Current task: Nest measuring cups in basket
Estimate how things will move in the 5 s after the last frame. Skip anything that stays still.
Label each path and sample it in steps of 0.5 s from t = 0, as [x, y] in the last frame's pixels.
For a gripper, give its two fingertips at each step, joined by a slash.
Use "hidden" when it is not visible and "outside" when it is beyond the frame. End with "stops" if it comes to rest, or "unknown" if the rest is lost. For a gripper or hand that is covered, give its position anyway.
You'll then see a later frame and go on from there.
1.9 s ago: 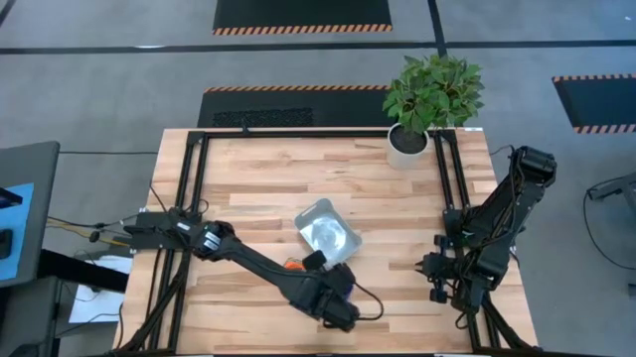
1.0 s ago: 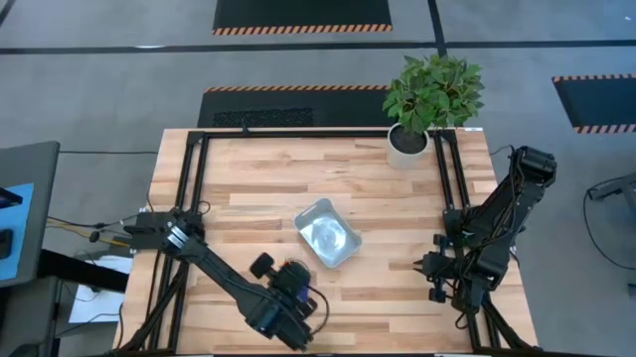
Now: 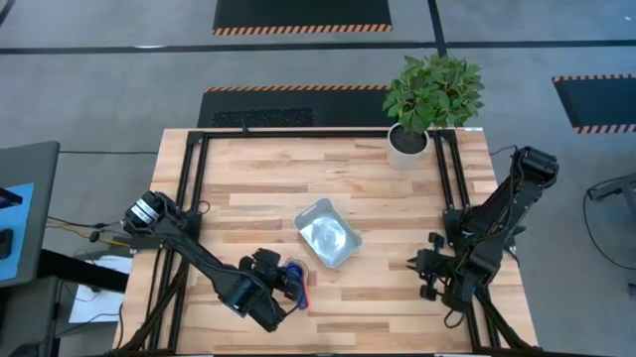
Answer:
grey plastic basket: [328, 233] [328, 233] [328, 233] [327, 233] [325, 231] [323, 229] [323, 225] [324, 220] stops
robot's left gripper: [286, 268]/[287, 269] [285, 261]/[293, 265] [287, 257]/[295, 262] [289, 257]/[297, 262] [289, 256]/[297, 262] [288, 257]/[296, 263] [282, 245]/[288, 249] [296, 223]/[301, 226] [297, 215]/[301, 218] [292, 219]/[297, 222] [291, 223]/[296, 226]
robot's right gripper: [407, 266]/[408, 261] [388, 267]/[389, 261] [373, 274]/[372, 268] [380, 267]/[380, 263] [366, 252]/[366, 249] [363, 242]/[363, 238] [360, 260]/[360, 256] [343, 259]/[342, 255] [337, 259]/[336, 255] [364, 232]/[364, 228] [345, 243]/[345, 239]

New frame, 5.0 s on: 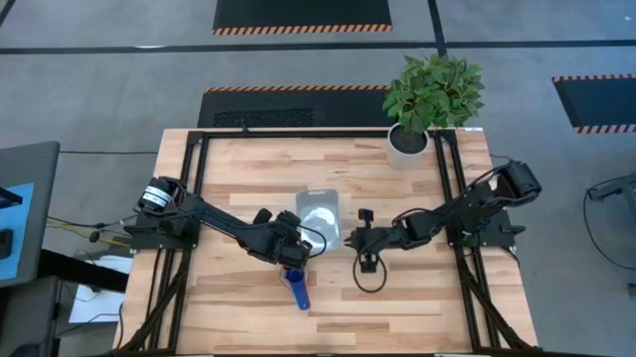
blue measuring cup: [297, 284] [297, 284] [297, 284] [297, 284] [298, 283] [299, 283] [302, 283] [307, 286] [311, 291] [316, 296] [323, 255]
stack of orange and grey measuring cups: [296, 280] [296, 280] [296, 280] [296, 280] [296, 279] [297, 279] [300, 279] [305, 282] [309, 287] [314, 291] [321, 251]
robot's left gripper: [291, 223]/[296, 226] [282, 228]/[286, 231] [278, 258]/[284, 262] [274, 269]/[291, 273] [281, 264]/[300, 272] [280, 264]/[299, 273] [285, 264]/[296, 269] [291, 268]/[299, 273] [296, 270]/[301, 274] [305, 272]/[309, 276] [311, 232]/[315, 236]
robot's right gripper: [345, 243]/[345, 239] [341, 246]/[342, 242] [351, 264]/[351, 251] [354, 263]/[355, 248] [356, 263]/[357, 248] stops

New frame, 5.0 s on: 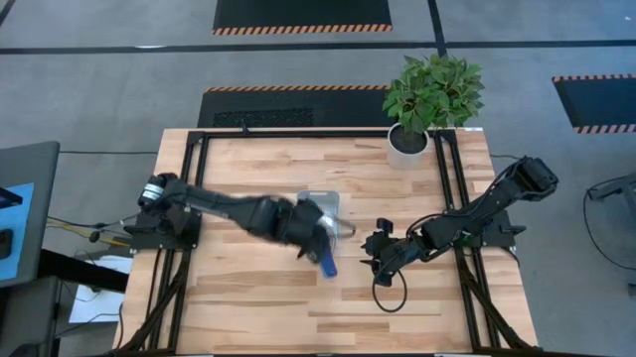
blue measuring cup: [323, 255] [322, 223] stops
stack of orange and grey measuring cups: [321, 251] [321, 219] stops
robot's left gripper: [311, 232]/[315, 236] [315, 202]/[319, 206] [314, 207]/[318, 211] [310, 200]/[318, 211] [302, 182]/[309, 189] [271, 191]/[272, 192] [257, 192]/[257, 192] [244, 191]/[244, 191] [248, 199]/[248, 199] stops
robot's right gripper: [360, 262]/[362, 248] [363, 261]/[364, 247] [365, 264]/[366, 249] [362, 255]/[364, 240] [373, 247]/[377, 231] [403, 236]/[403, 223] [413, 228]/[413, 227] [413, 213]/[413, 213] [403, 215]/[403, 215] [404, 209]/[404, 208] [398, 205]/[398, 204]

